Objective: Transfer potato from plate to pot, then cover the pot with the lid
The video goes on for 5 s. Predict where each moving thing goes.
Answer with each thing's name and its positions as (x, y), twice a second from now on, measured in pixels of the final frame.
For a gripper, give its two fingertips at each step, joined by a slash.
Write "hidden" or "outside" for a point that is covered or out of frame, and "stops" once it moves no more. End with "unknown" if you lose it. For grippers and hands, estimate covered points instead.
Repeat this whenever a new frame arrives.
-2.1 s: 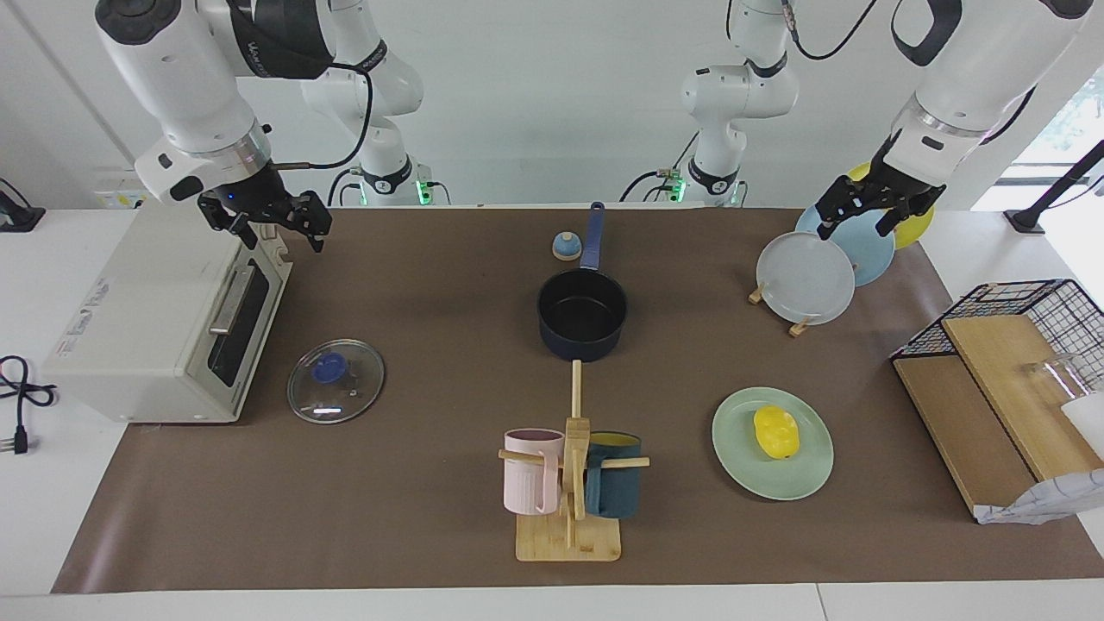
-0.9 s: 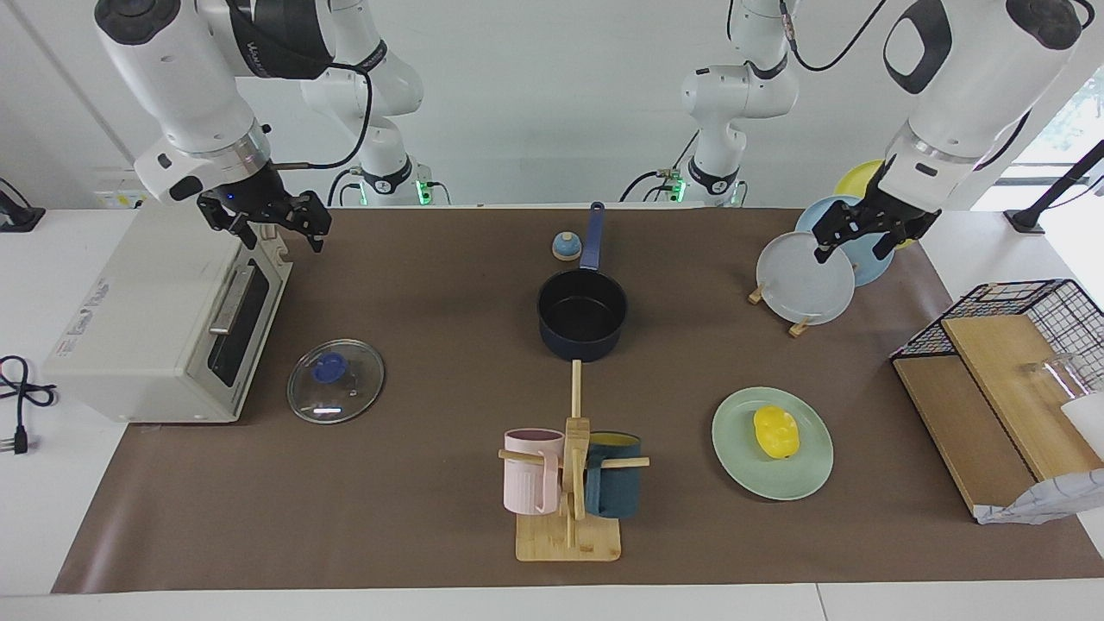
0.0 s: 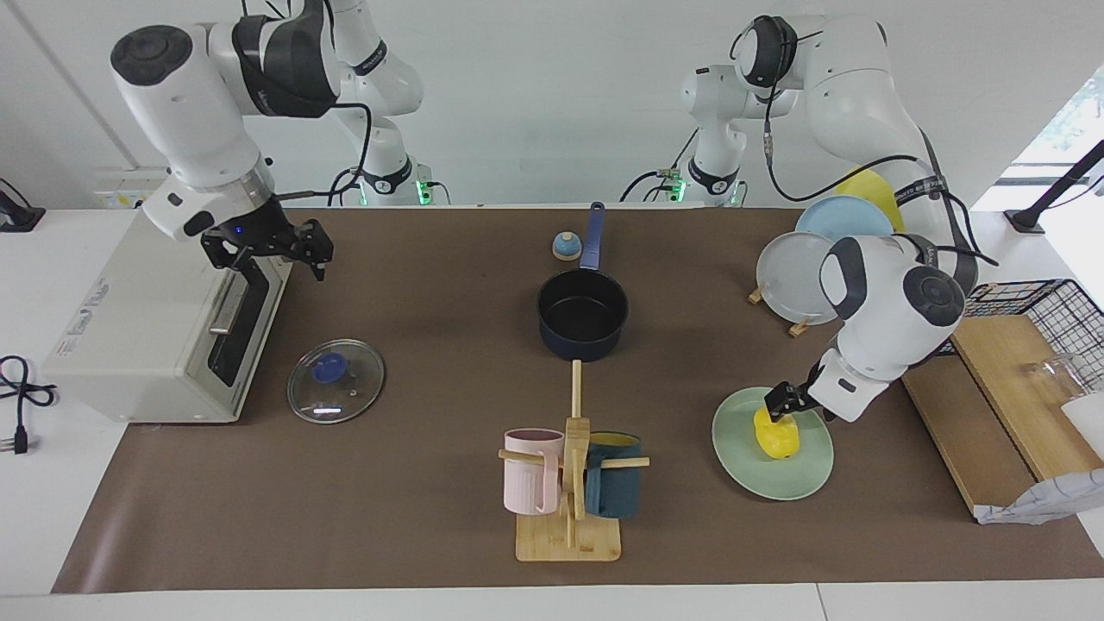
yellow potato: (776, 431) (776, 431) (780, 436) (783, 438) (787, 435) (708, 308) (610, 300) (586, 309) stops
glass lid with blue knob: (335, 381) (335, 381) (335, 381) (335, 381) (335, 381) (335, 381) (332, 381) (333, 379) (339, 372) (350, 360) (379, 348)
robot's left gripper: (777, 418)/(827, 416) (762, 428)/(813, 430) (760, 435)/(811, 439) (760, 437)/(805, 441) (768, 432)/(803, 433) (694, 307)/(731, 305) (574, 301)/(607, 303) (568, 314)/(598, 317) (559, 314)/(588, 318) (558, 314)/(588, 318) (581, 299)/(629, 302)
robot's right gripper: (256, 279)/(318, 275) (289, 354)/(345, 343) (304, 369)/(356, 355) (298, 382)/(348, 367) (299, 384)/(349, 369) (303, 384)/(349, 369) (311, 383)/(345, 371) (312, 379)/(346, 367) (319, 373)/(354, 359) (329, 360)/(364, 346) (353, 347)/(389, 333)

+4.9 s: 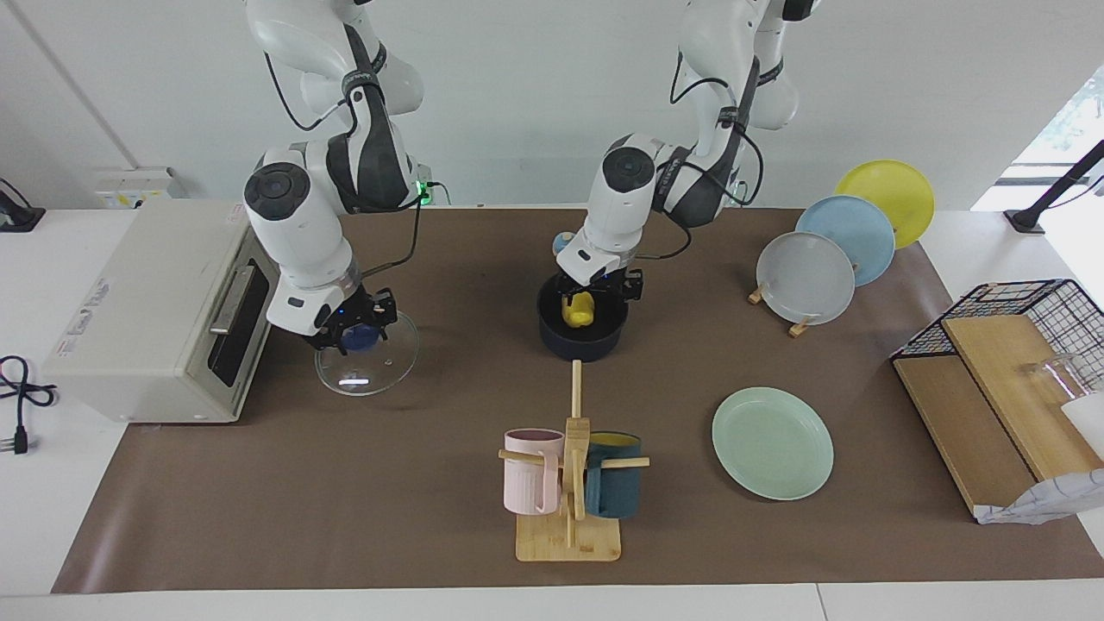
glass lid with blue knob: (366, 352) (434, 330) (531, 300) (585, 300) stops
robot's left gripper: (571, 304)/(616, 308) (663, 277)/(716, 277) (789, 267)/(844, 270) (810, 241)/(867, 241) (818, 225)/(875, 224) (816, 215)/(873, 214) stops
robot's right gripper: (346, 351)/(382, 337) (411, 326)/(448, 315) (522, 289)/(557, 282) (572, 297)/(604, 291) (574, 299)/(606, 293) (571, 298)/(603, 292) (569, 298)/(601, 293) (569, 299)/(600, 294) (569, 300)/(601, 294) (555, 295)/(603, 288) (505, 294)/(561, 292)

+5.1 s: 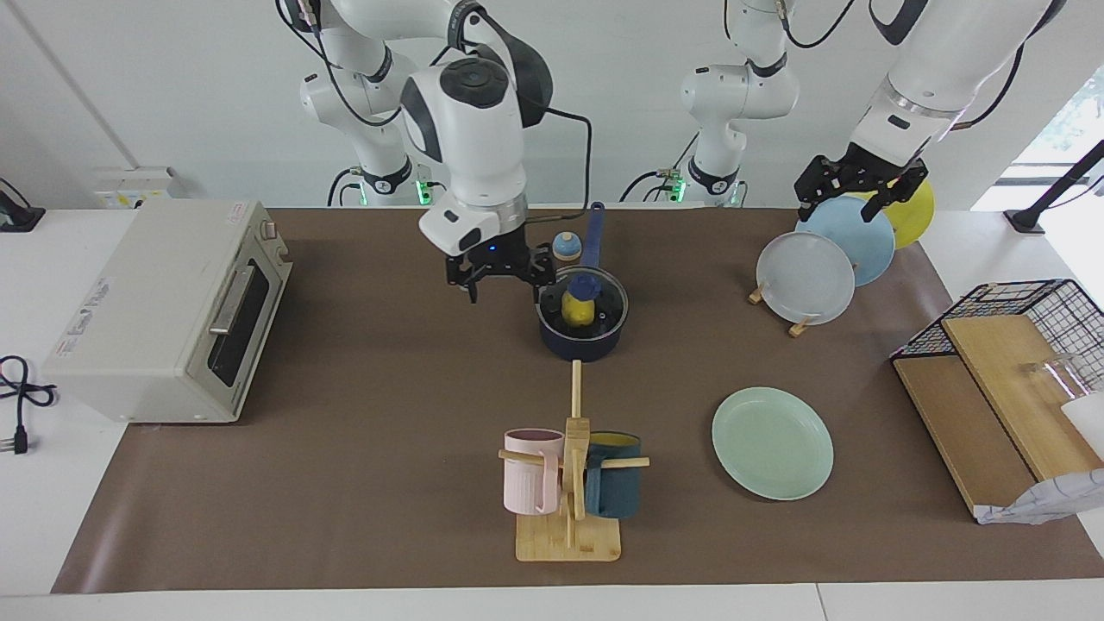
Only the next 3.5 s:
robot's right gripper: (473, 300)/(530, 300) (336, 272)/(398, 276) (239, 276)/(302, 280) (239, 256)/(300, 260) (232, 255)/(292, 260) (224, 254)/(283, 260) stops

